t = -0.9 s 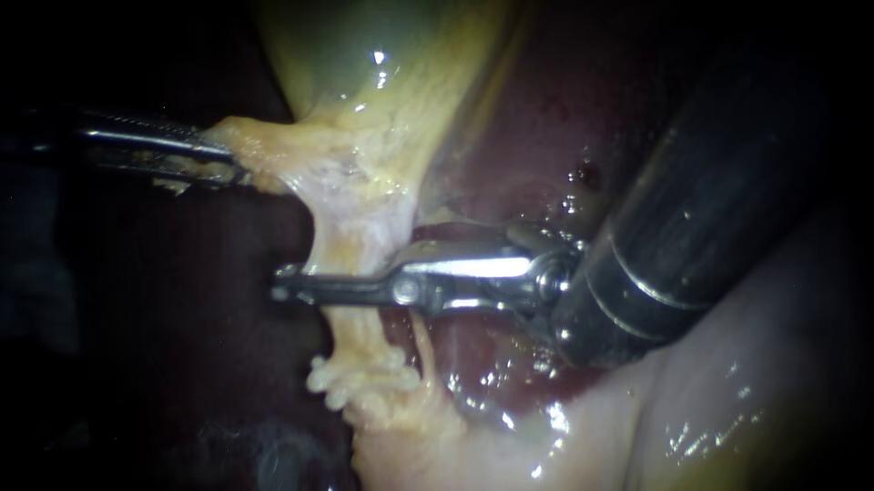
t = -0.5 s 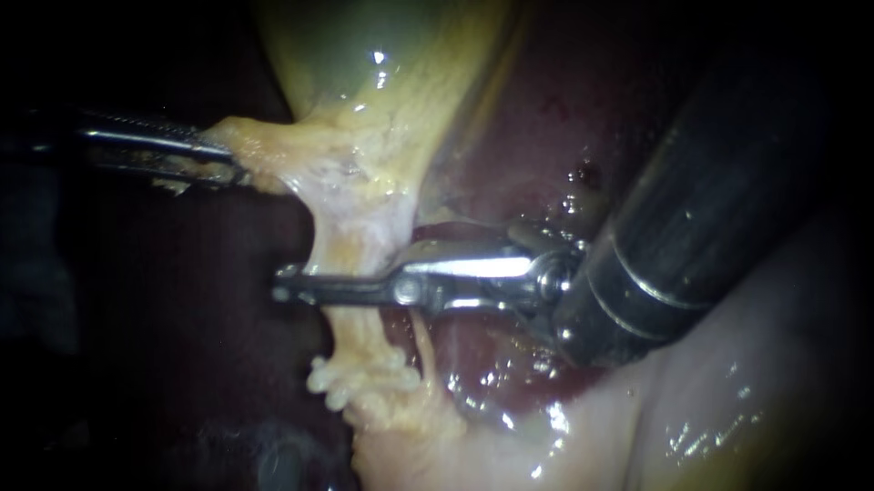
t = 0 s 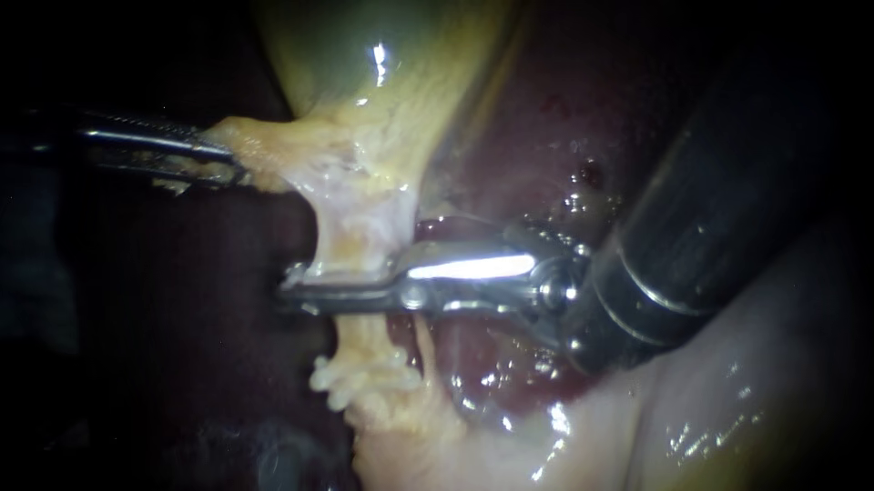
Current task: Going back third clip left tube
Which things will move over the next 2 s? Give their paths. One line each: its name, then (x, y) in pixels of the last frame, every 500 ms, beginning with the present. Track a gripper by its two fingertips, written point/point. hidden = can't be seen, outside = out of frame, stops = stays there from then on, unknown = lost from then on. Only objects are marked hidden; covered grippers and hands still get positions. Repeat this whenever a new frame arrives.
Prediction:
white surgical clip: (333, 280) (343, 276) (342, 270) (342, 264) (341, 258)
right gripper: (289, 274)/(280, 296) (305, 263)/(281, 314) (366, 251)/(349, 314) (427, 239)/(417, 314) (488, 226)/(485, 314)

